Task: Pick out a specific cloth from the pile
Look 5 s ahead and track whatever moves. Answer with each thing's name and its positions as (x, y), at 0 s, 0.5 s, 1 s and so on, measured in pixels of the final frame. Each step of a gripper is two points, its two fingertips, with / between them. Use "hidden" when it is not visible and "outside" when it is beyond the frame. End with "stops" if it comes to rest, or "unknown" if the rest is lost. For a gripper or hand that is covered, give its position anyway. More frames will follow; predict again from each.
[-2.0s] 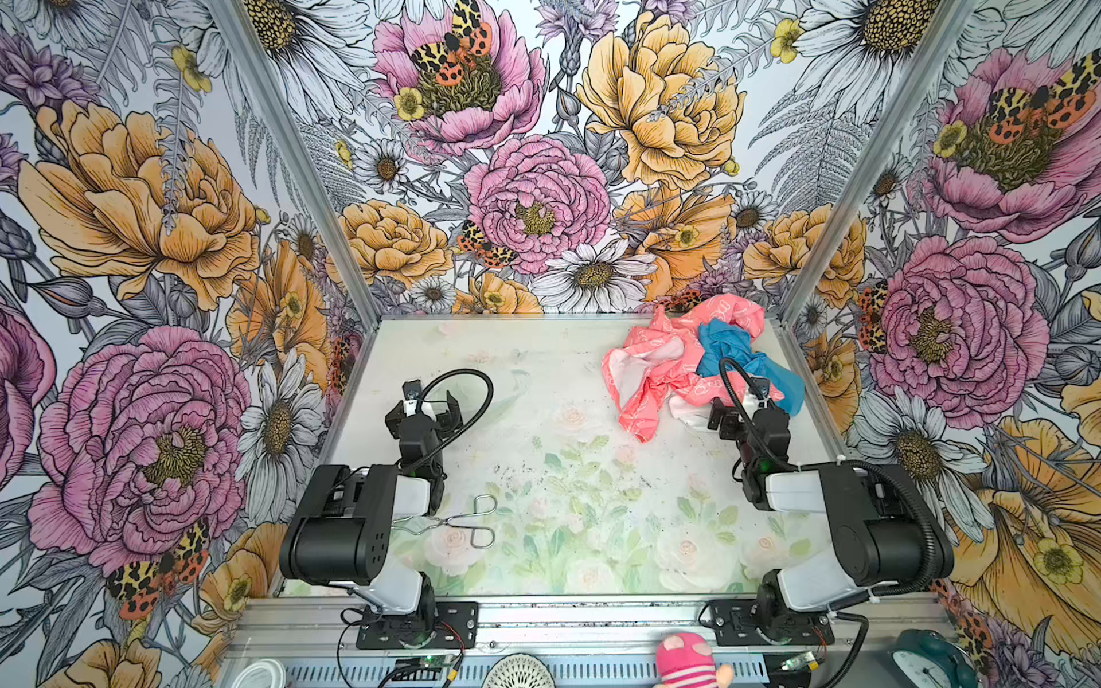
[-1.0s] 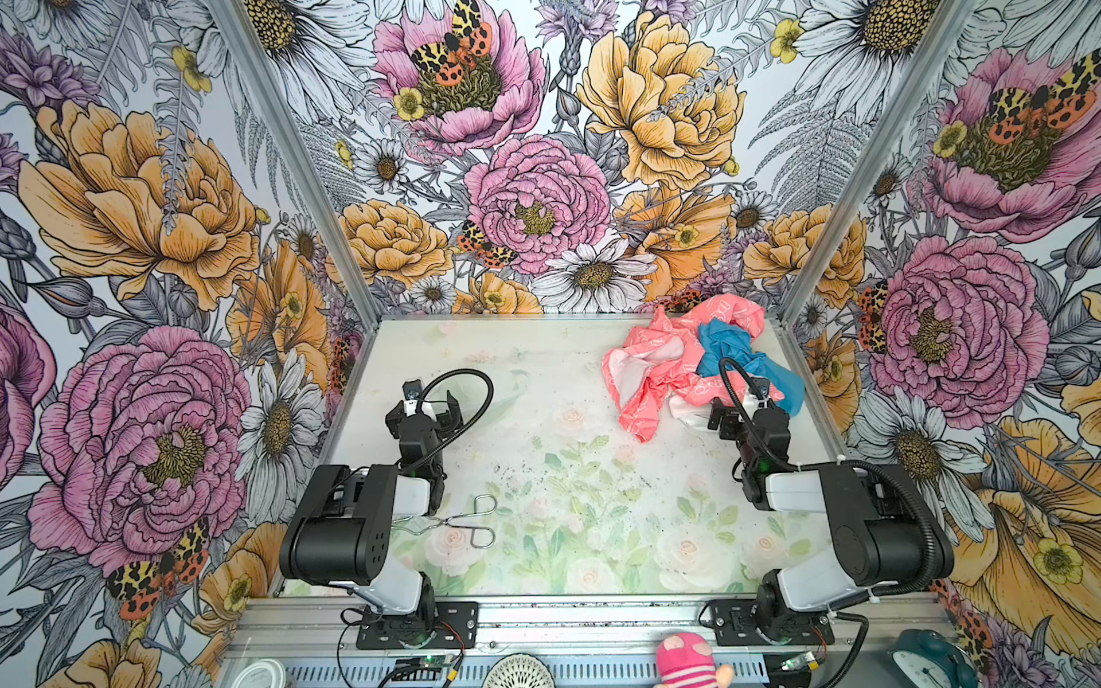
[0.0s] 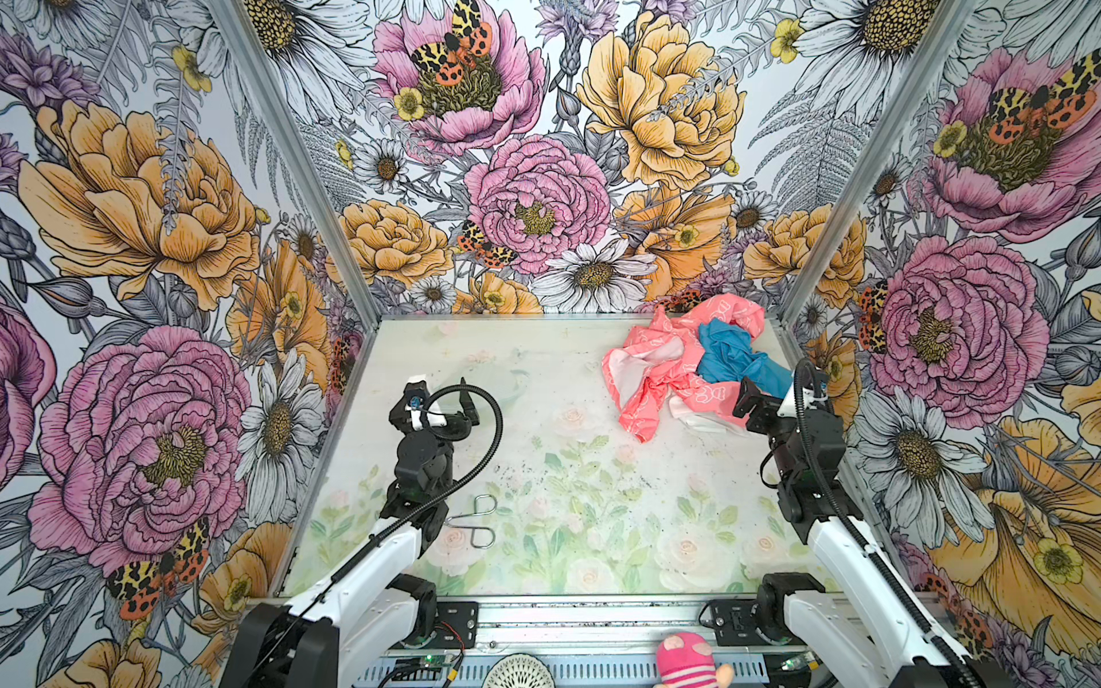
white cloth: (702, 402) (702, 402) (702, 402) (702, 402) (702, 402) (702, 402) (703, 398) (707, 388) (711, 376) (712, 365) (711, 350)
pink cloth: (678, 363) (678, 363) (678, 363) (678, 363) (678, 363) (678, 363) (677, 363) (676, 363) (663, 369) (651, 376) (649, 381)
blue cloth: (748, 365) (748, 365) (748, 365) (748, 365) (748, 365) (748, 365) (748, 362) (748, 356) (750, 349) hidden (771, 394)
robot's left gripper: (412, 388)/(462, 380) (427, 372)/(477, 368) (457, 395)/(504, 406) (449, 399)/(497, 411) (442, 401)/(491, 412) (441, 402)/(490, 413) (438, 402)/(489, 412) (437, 403)/(488, 413) (444, 406)/(494, 417) (466, 410)/(513, 427) (459, 409)/(507, 425)
robot's right gripper: (744, 379)/(792, 390) (730, 398)/(753, 418) (719, 412)/(727, 432) (707, 416)/(713, 435) (704, 415)/(709, 432) (704, 412)/(707, 424) (705, 413)/(705, 414) (715, 387)/(716, 388) (724, 354)/(725, 355) (734, 308)/(735, 309) (742, 285)/(743, 285)

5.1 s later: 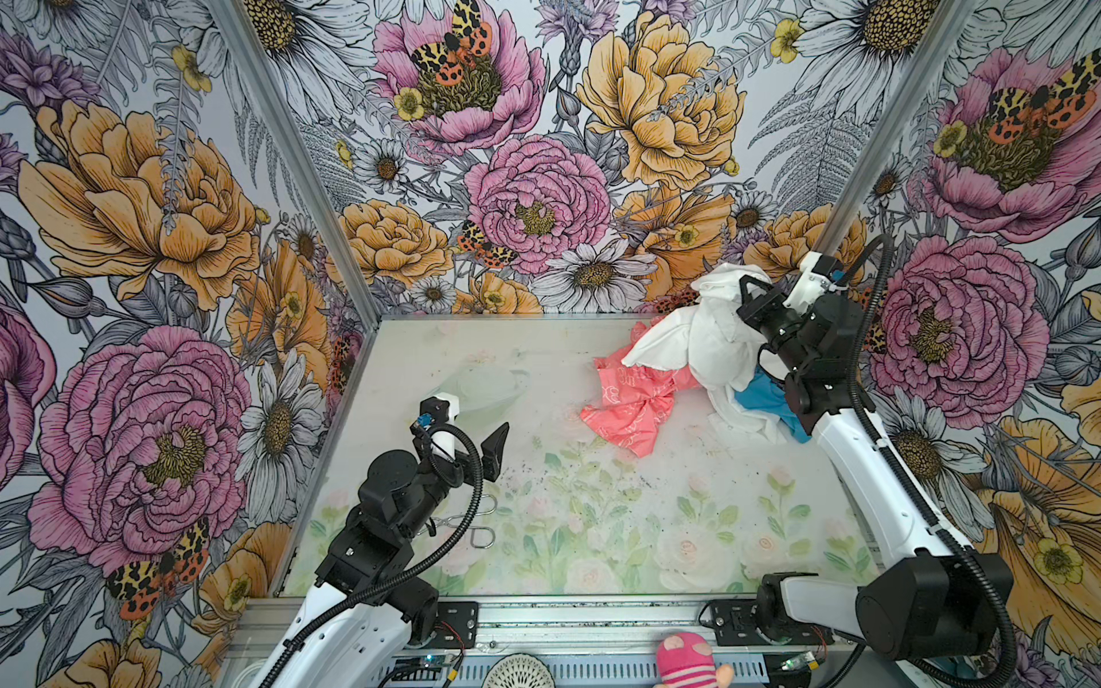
white cloth: (710, 346) (704, 330) (686, 309) (634, 299) (572, 324) (557, 404) (554, 399) (550, 397) (550, 397) (553, 395) (564, 386)
robot's right gripper: (743, 278)/(744, 279) (725, 253)/(727, 253) (710, 216)/(711, 216) (643, 197)/(645, 197) (533, 247)/(534, 247) (499, 330)/(523, 322) (532, 339)/(567, 322) (583, 376)/(618, 357) (608, 415)/(636, 402) (613, 432)/(623, 427) (616, 381)/(617, 381)

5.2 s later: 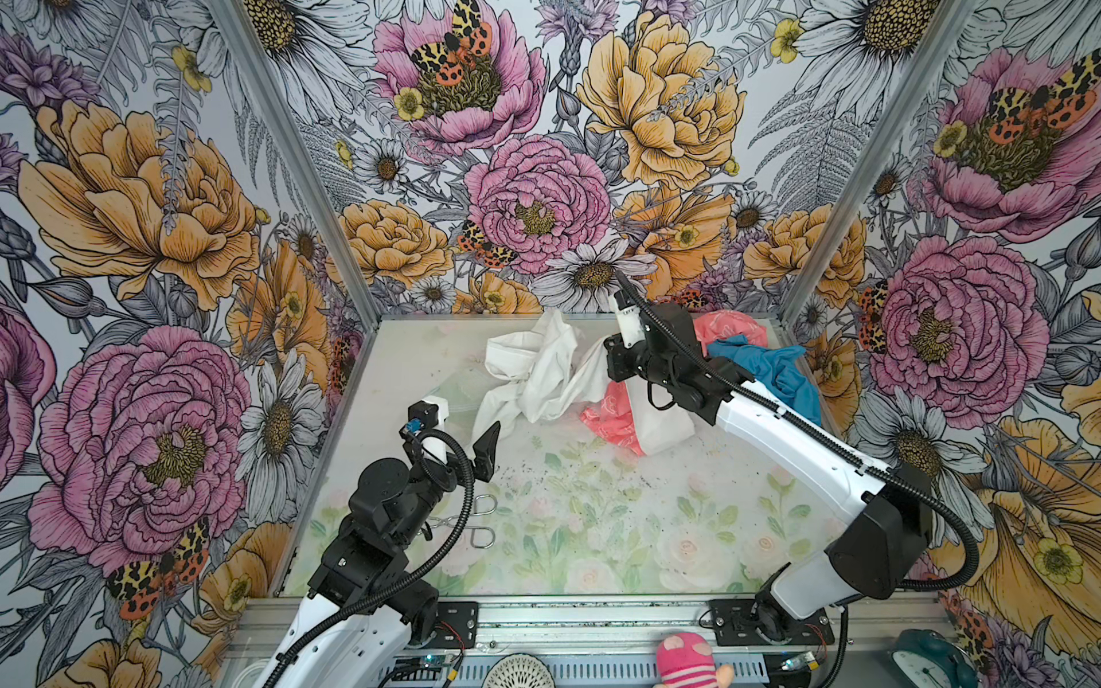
white cloth: (568, 382) (536, 367) (517, 382) (514, 394) (514, 394) (515, 398) (487, 396) (438, 370) (428, 378) (433, 390) (435, 387)
robot's left gripper: (448, 410)/(498, 424) (444, 409)/(494, 423) (440, 409)/(491, 421) (436, 401)/(486, 400) (475, 384)/(518, 372) (502, 402)/(541, 395) (487, 400)/(491, 398) (426, 350)/(430, 348) (430, 380)/(434, 378) (434, 397)/(443, 392) (413, 355)/(451, 332)
robot's right gripper: (604, 342)/(606, 341) (518, 285)/(519, 285) (491, 303)/(494, 302) (521, 359)/(556, 351) (576, 329)/(617, 317) (621, 358)/(664, 349) (636, 368)/(679, 362) (640, 368)/(683, 362) (647, 375)/(690, 369) (654, 380)/(697, 375) (659, 377)/(703, 372)

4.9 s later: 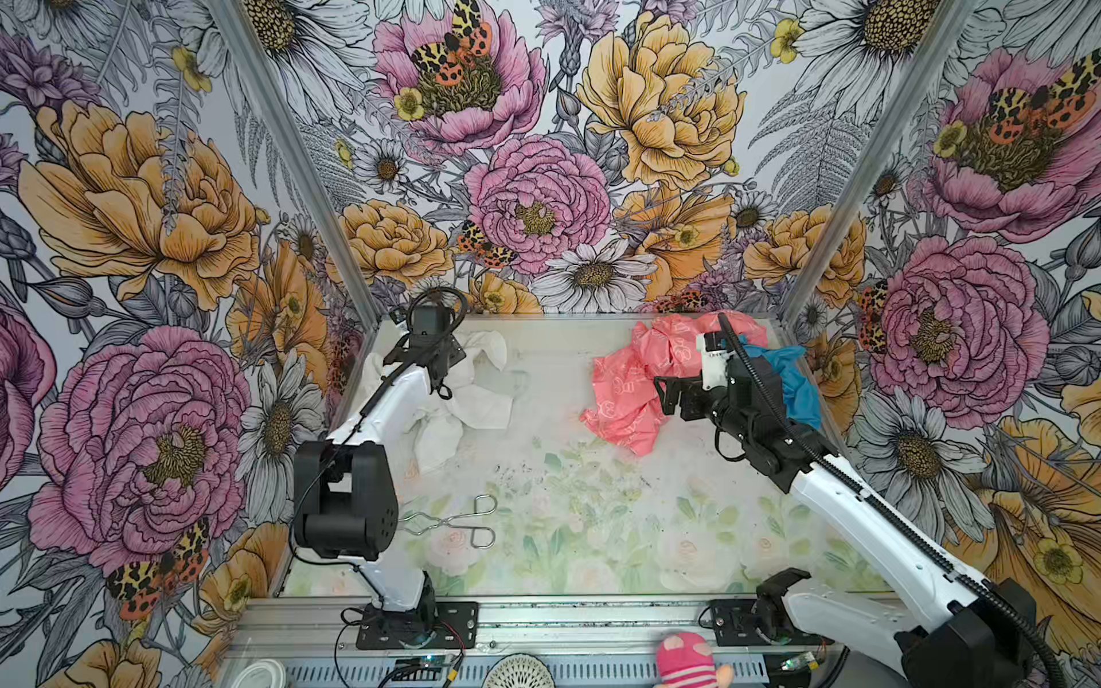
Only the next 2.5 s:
robot's left gripper: (414, 367)/(447, 346) (407, 374)/(456, 357) (383, 419)/(431, 401) (399, 417)/(444, 405) (402, 396)/(447, 386) (403, 401)/(448, 391)
robot's right gripper: (656, 379)/(700, 374) (683, 386)/(730, 383) (737, 414)/(785, 427) (727, 411)/(774, 418) (718, 392)/(762, 396) (720, 394)/(765, 400)

